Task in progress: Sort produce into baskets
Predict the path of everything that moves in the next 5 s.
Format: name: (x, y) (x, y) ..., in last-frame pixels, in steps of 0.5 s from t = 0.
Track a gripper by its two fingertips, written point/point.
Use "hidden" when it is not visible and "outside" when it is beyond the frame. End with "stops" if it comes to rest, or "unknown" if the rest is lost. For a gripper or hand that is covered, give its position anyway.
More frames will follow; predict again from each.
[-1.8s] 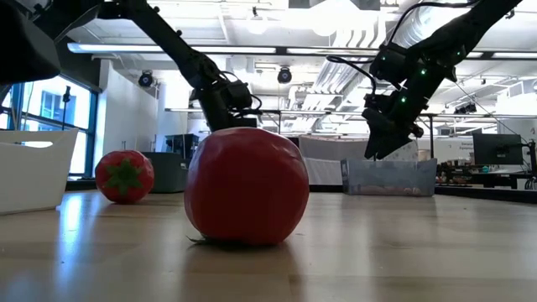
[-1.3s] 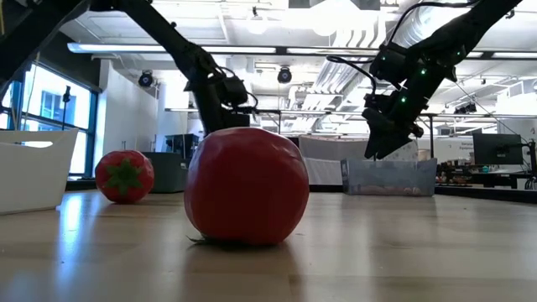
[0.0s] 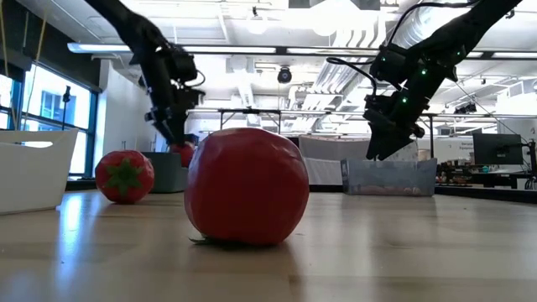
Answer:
robot's left gripper: (177, 146)/(182, 145) (178, 164)/(184, 164) (178, 166)/(185, 166) (178, 161)/(186, 162) (186, 143)/(194, 145) (201, 125)/(206, 124) (207, 126)/(210, 125) (213, 123)/(215, 123) (183, 141)/(187, 147) (199, 137)/(201, 138) (204, 134)/(206, 134)
robot's right gripper: (369, 159)/(379, 160) (368, 159)/(379, 160) (368, 159)/(379, 160) (368, 159)/(379, 160) (364, 158)/(373, 159) (334, 135)/(340, 138) (319, 119)/(327, 124) (313, 108)/(319, 115) (314, 107)/(319, 114) (303, 115)/(312, 129) (254, 146)/(271, 144)

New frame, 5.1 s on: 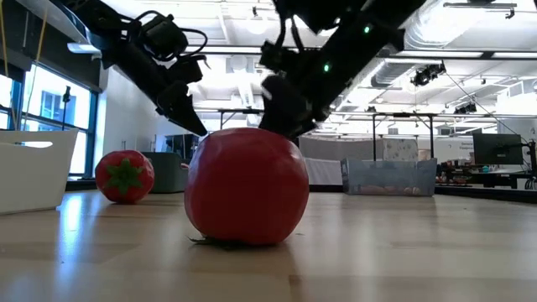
red tomato: hidden hidden (222, 131) (208, 127) (193, 140) (178, 153) (178, 152) (177, 152) (176, 157) (179, 143) (178, 139)
robot's left gripper: (204, 134)/(206, 134) (204, 133)/(208, 131) (177, 96)/(184, 91) (156, 88)/(166, 82) (150, 90)/(161, 84) (147, 91)/(158, 85) (147, 92)/(158, 87) (146, 94)/(158, 89) (146, 93)/(158, 89) (146, 96)/(157, 93) (146, 95)/(157, 93)
robot's right gripper: (252, 151)/(270, 148) (257, 180)/(271, 170) (219, 135)/(233, 140) (181, 113)/(196, 119) (164, 126)/(178, 132) (171, 144)/(185, 150) (169, 140)/(186, 149) (168, 139)/(186, 149) (166, 148)/(185, 157) (172, 128)/(188, 135) (169, 129)/(189, 141)

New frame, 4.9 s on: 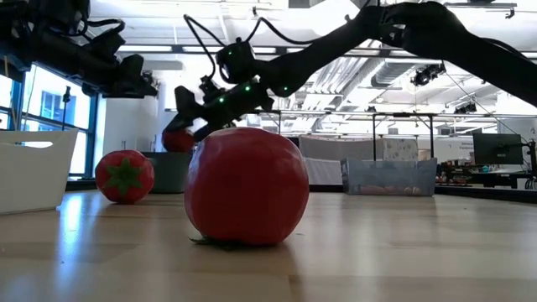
red tomato with green leaves: (124, 177) (124, 177) (124, 177) (124, 177) (124, 177) (124, 177) (124, 177) (125, 177) (129, 176) (143, 170) (159, 153)
robot's left gripper: (146, 96)/(157, 93) (146, 96)/(157, 93) (148, 97)/(158, 94) (165, 106)/(169, 100) (167, 113)/(161, 105) (138, 137)/(125, 122) (127, 162)/(111, 156) (128, 163)/(113, 158) (124, 173)/(111, 172) (141, 170)/(132, 169) (155, 144)/(155, 142)
robot's right gripper: (169, 128)/(187, 138) (170, 129)/(191, 140) (184, 140)/(186, 141) (227, 132)/(227, 132) (249, 136)/(249, 136) (243, 137)/(243, 137) stops

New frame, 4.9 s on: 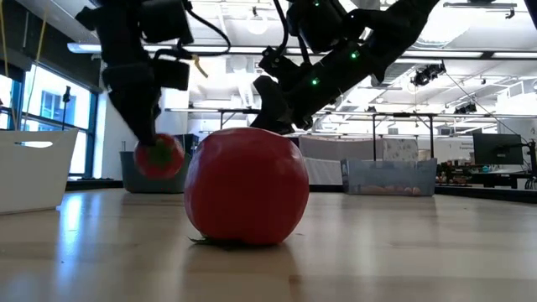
red tomato with green leaves: (159, 156) (162, 140) (158, 147) (152, 164) stops
robot's left gripper: (151, 154)/(148, 151) (150, 119)/(161, 121) (151, 146)/(162, 149) (149, 147)/(162, 153) (162, 134)/(173, 138) (179, 107)/(184, 105) (193, 84)/(193, 79) (188, 82)/(186, 79) (184, 81)/(182, 79) (184, 82)/(182, 79) (182, 87)/(180, 85)
robot's right gripper: (243, 141)/(243, 141) (243, 140)/(243, 140) (243, 140)/(243, 140) (243, 141)/(243, 141) (243, 134)/(243, 134) (242, 127)/(242, 127) (251, 117)/(251, 117) (256, 106)/(263, 113) (261, 71)/(286, 107) (239, 63)/(276, 107) (197, 99)/(265, 134)

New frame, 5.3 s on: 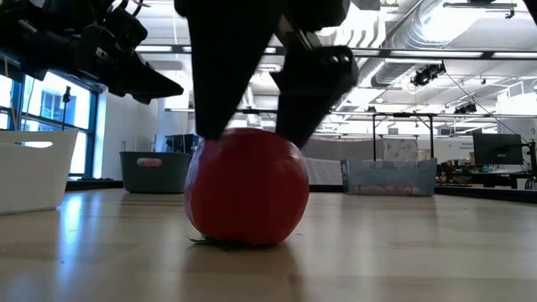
red tomato with green leaves: (247, 187) (228, 187) (206, 176) (206, 144) (201, 126) (194, 118) (190, 113) (190, 111) (190, 111) (183, 120) (163, 142)
robot's left gripper: (181, 90)/(179, 88) (180, 100)/(179, 99) (182, 100)/(182, 100) (166, 107)/(166, 106) (169, 118)/(169, 105) (175, 126)/(180, 106) (184, 124)/(189, 104) (186, 121)/(191, 102) (187, 118)/(192, 102) (183, 120)/(191, 107) (157, 141)/(170, 136)
robot's right gripper: (219, 136)/(284, 161) (225, 183)/(276, 198) (209, 177)/(229, 177) (211, 157)/(219, 149) (201, 123)/(203, 110) (194, 119)/(196, 107) (191, 117)/(194, 104) (188, 115)/(191, 102) (186, 114)/(194, 100) (193, 121)/(204, 108) (199, 130)/(206, 129)

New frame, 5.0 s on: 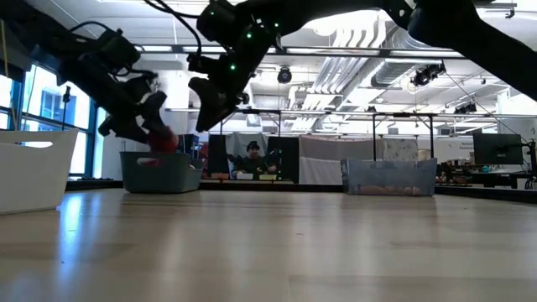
red tomato with green leaves: (163, 142) (162, 150) (156, 151) (156, 152) hidden hidden hidden hidden hidden hidden hidden
robot's left gripper: (157, 141)/(170, 136) (157, 151)/(173, 148) (148, 150)/(166, 149) (148, 151)/(164, 153) (142, 148)/(159, 152) (164, 143)/(178, 144) (206, 135)/(208, 134) (223, 102)/(223, 102) (214, 95)/(214, 95) (196, 84)/(196, 84) (175, 85)/(175, 85)
robot's right gripper: (199, 130)/(206, 129) (201, 129)/(201, 129) (207, 152)/(207, 152) (216, 140)/(216, 140) (218, 143)/(218, 143) (222, 144)/(222, 144) (236, 141)/(236, 141) (292, 111)/(292, 111) (346, 94)/(346, 94) (382, 97)/(382, 97) (398, 98)/(398, 98)

